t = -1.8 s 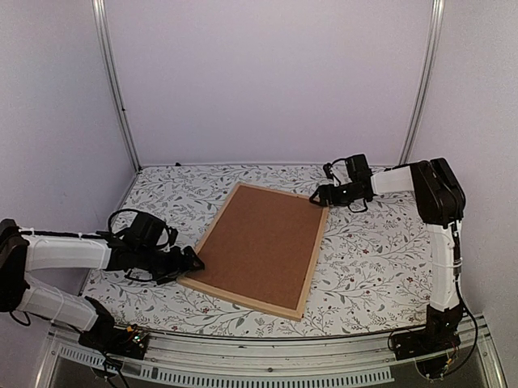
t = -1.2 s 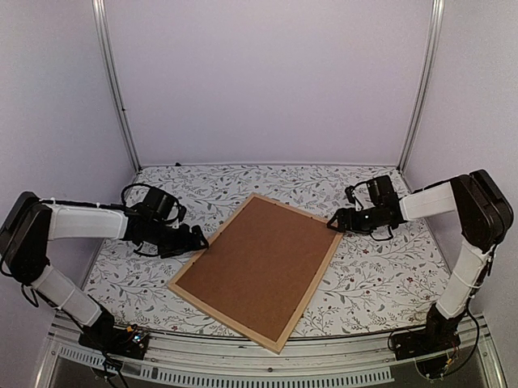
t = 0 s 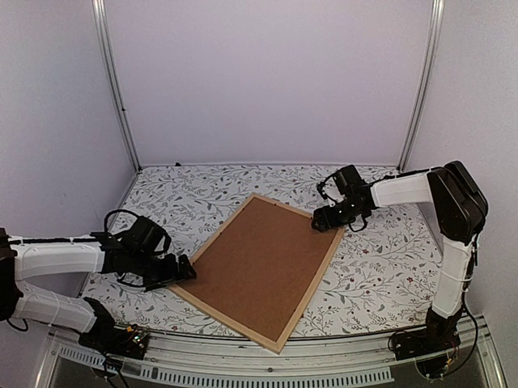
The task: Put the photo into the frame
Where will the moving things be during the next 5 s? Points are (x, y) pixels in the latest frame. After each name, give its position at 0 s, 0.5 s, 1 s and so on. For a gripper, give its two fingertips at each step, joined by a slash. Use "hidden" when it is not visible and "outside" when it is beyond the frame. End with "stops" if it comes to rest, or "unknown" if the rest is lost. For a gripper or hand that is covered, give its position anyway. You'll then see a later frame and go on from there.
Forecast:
wooden picture frame with brown backing: (260, 268) (260, 268) (260, 268) (260, 268) (256, 268) (276, 268) stops
robot's left gripper: (169, 284)/(196, 276) (167, 272)/(196, 268) (178, 242)/(206, 241) (197, 239)/(222, 239) (202, 243)/(223, 242) (215, 265)/(229, 265) (210, 218)/(226, 216) (209, 216)/(226, 216) (211, 219)/(227, 219) stops
robot's right gripper: (313, 226)/(332, 221) (313, 225)/(335, 214) (324, 218)/(350, 216) (327, 248)/(350, 254) (313, 240)/(334, 248) (316, 220)/(334, 225) (320, 207)/(339, 211) (321, 208)/(339, 212) (322, 217)/(339, 222) (321, 223)/(338, 228) (318, 225)/(334, 230)

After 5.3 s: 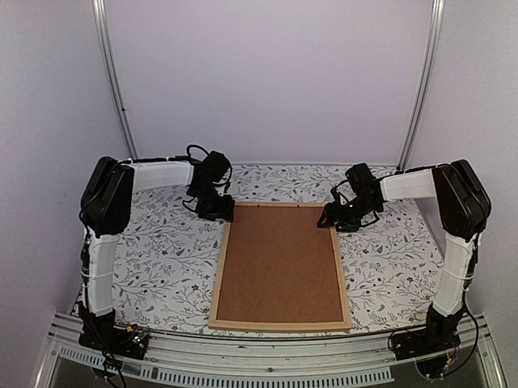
robot's left gripper: (216, 221)/(233, 222) (222, 220)/(241, 222) (217, 207)/(244, 208) (213, 217)/(239, 216) (213, 220)/(239, 219) (211, 222)/(237, 222) (207, 227)/(233, 227) (215, 238)/(235, 235) (219, 240)/(233, 236) (219, 240)/(233, 236) (220, 238)/(223, 237)
robot's right gripper: (318, 226)/(334, 230) (318, 226)/(334, 230) (322, 222)/(339, 226) (336, 208)/(349, 209) (334, 217)/(347, 218) (330, 219)/(344, 219) (328, 219)/(348, 218) (324, 219)/(344, 218) stops

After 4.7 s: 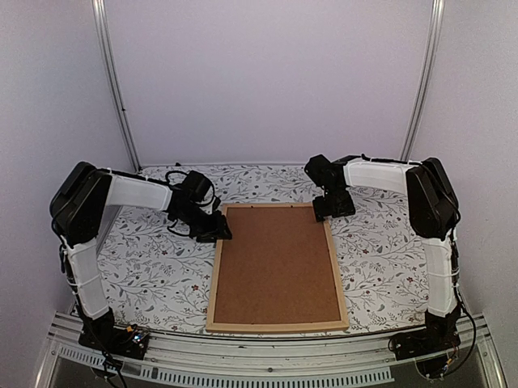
robot's right gripper: (321, 221)/(343, 216) (321, 221)/(343, 216) (310, 225)/(335, 221) (321, 228)/(347, 224) (336, 248)/(361, 244) (334, 249)/(359, 245) (331, 251)/(356, 246) (325, 253)/(349, 245) (314, 254)/(339, 247) (327, 267)/(354, 262) (339, 286)/(366, 281)

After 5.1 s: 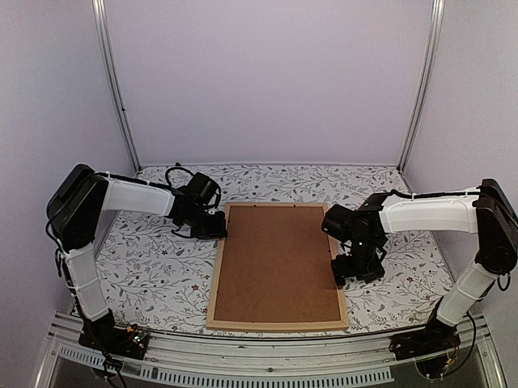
robot's right gripper: (339, 286)/(366, 282) (337, 289)/(364, 283) (329, 292)/(356, 284) (317, 289)/(343, 283) (327, 280)/(353, 276) (337, 283)/(363, 278) (337, 284)/(363, 279) (337, 285)/(362, 280) (335, 287)/(361, 282) (334, 288)/(359, 283) (322, 264)/(347, 264)

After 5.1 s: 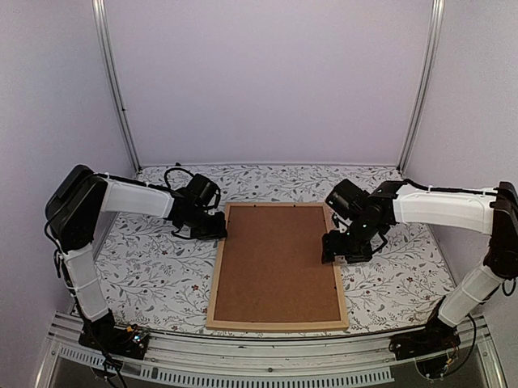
robot's right gripper: (324, 260)/(348, 261) (334, 262)/(356, 262) (336, 280)/(359, 277) (336, 287)/(358, 284) (335, 290)/(358, 286) (333, 289)/(355, 285) (334, 284)/(357, 282) (337, 288)/(359, 285) (335, 289)/(357, 287) (336, 283)/(358, 280) (342, 281)/(365, 277)

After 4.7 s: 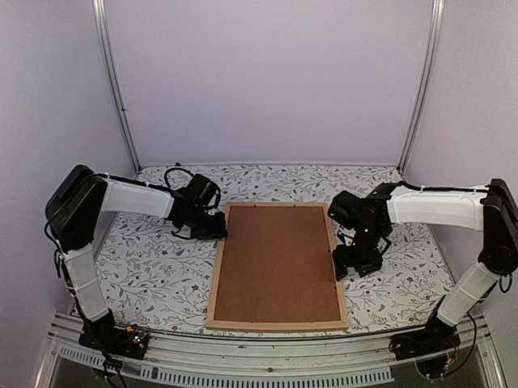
robot's left gripper: (221, 236)/(225, 236) (221, 236)/(225, 236) (221, 236)/(225, 236) (221, 236)/(225, 236) (221, 236)/(225, 236) (221, 236)/(225, 236) (221, 236)/(225, 236) (221, 236)/(225, 235) (216, 233)/(229, 232) (201, 223)/(221, 222) (194, 214)/(220, 216)
robot's right gripper: (338, 278)/(361, 275) (340, 284)/(363, 279) (337, 287)/(360, 281) (337, 287)/(360, 281) (336, 288)/(358, 282) (333, 289)/(356, 283) (323, 261)/(346, 261) (329, 255)/(347, 257) (328, 257)/(339, 258) (331, 257)/(338, 258) (330, 255)/(335, 256)

